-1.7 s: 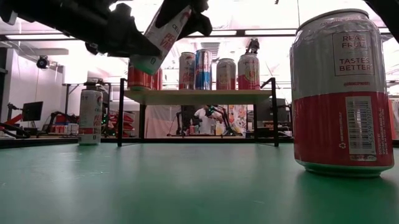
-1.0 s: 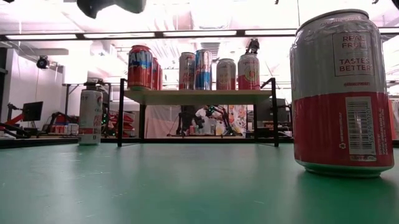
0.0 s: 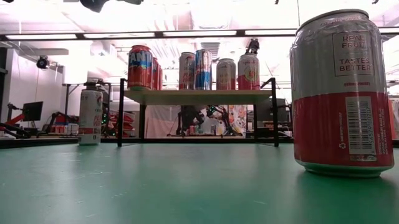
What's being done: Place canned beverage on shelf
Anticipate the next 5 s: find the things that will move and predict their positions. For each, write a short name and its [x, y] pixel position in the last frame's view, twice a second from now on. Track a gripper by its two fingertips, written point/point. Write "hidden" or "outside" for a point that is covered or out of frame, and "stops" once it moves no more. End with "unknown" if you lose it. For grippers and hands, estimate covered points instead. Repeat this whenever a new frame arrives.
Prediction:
white Celsius peach can: hidden hidden [169, 19] [183, 52] [181, 55] [179, 59] [182, 62] stops
robot's left gripper: outside outside outside [108, 6]/outside [107, 4]/outside [107, 4]/outside [107, 5]/outside [107, 5]/outside [107, 5]/outside stops
robot's right gripper: outside outside outside/[172, 4] [175, 33]/[188, 41] [165, 37]/[178, 46] [171, 42]/[184, 49] [173, 45]/[188, 51] [174, 44]/[191, 51] [174, 41]/[192, 49] [176, 17]/[192, 27] [176, 2]/[182, 11]

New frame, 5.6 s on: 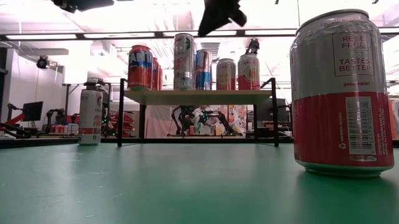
robot's right gripper: [200, 36]/[200, 36] [188, 43]/[188, 43] [185, 49]/[186, 49] [184, 57]/[185, 57] [184, 59]/[184, 59] [180, 60]/[181, 60] [184, 64]/[184, 64] [184, 64]/[184, 64] [180, 59]/[180, 59] [182, 60]/[182, 60] [180, 64]/[181, 64]

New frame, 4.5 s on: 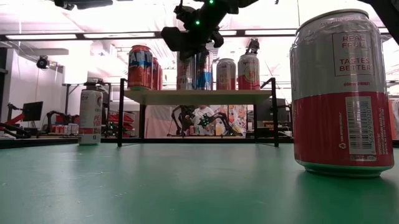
robot's left gripper: [111, 2]/outside [111, 2]/outside [112, 3]/outside outside outside outside outside outside outside outside outside
robot's right gripper: [182, 60]/[182, 60] [180, 64]/[181, 64] [176, 37]/[176, 37] outside outside outside outside outside outside outside outside

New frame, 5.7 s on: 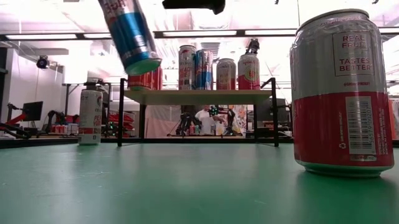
blue and silver Red Bull can: [128, 27] [143, 25] [158, 24] [171, 27] [180, 37] [195, 50] [203, 58] [205, 63] stops
robot's left gripper: [121, 11]/outside outside outside outside outside outside outside outside stops
robot's right gripper: outside/[166, 2] outside/[150, 21] [139, 14]/[149, 25] [165, 24]/[173, 32] [170, 38]/[179, 45] [195, 53]/[206, 59] [195, 59]/[206, 64] [196, 66]/[208, 70] [196, 66]/[209, 70] [195, 66]/[211, 71] [197, 56]/[213, 61]

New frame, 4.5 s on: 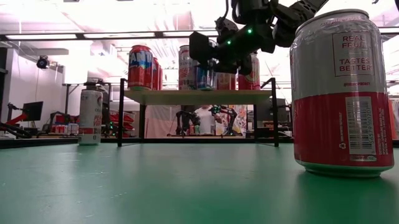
blue and silver Red Bull can: [205, 64] [206, 64] [207, 63] [208, 63] [208, 63] [208, 63] [208, 63] [213, 64] [219, 67] [221, 68] [221, 68]
robot's left gripper: outside outside outside outside outside [185, 48]/[188, 47] [205, 64]/[205, 64] [209, 62]/[209, 62] [205, 61]/[205, 61] [196, 41]/[196, 41] [152, 13]/[152, 13]
robot's right gripper: [195, 66]/[211, 71] [197, 56]/[213, 61] [201, 38]/[216, 45] [202, 55]/[209, 57] [203, 56]/[209, 57] [203, 56]/[209, 57] [202, 55]/[208, 56] [205, 43]/[210, 44] [211, 38]/[216, 39] [221, 16]/[224, 19] [210, 14]/[212, 15]

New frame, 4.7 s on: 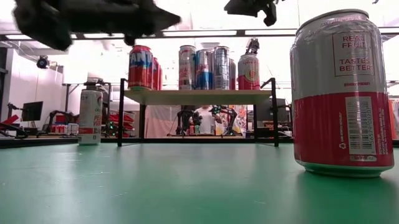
blue and silver Red Bull can: [221, 68] [221, 68] [221, 68] [221, 68] [221, 68] [222, 68] [222, 68] [221, 68] [219, 68] [219, 61] [205, 32]
robot's left gripper: [177, 20]/[177, 20] [138, 11]/[138, 11] [124, 11]/[124, 11] [124, 12]/[124, 12] [125, 12]/[125, 12] [125, 13]/[125, 13] [125, 13]/[125, 13] [125, 13]/[125, 13] [125, 13]/[125, 13] [125, 13]/[125, 13] outside
robot's right gripper: [223, 12]/[225, 14] [212, 20]/[214, 21] [214, 32]/[219, 33] [213, 41]/[230, 45] [210, 51]/[228, 53] [213, 54]/[231, 55] [213, 54]/[228, 56] [211, 56]/[227, 58] [210, 60]/[225, 62] [212, 57]/[223, 59] [206, 17]/[213, 26]

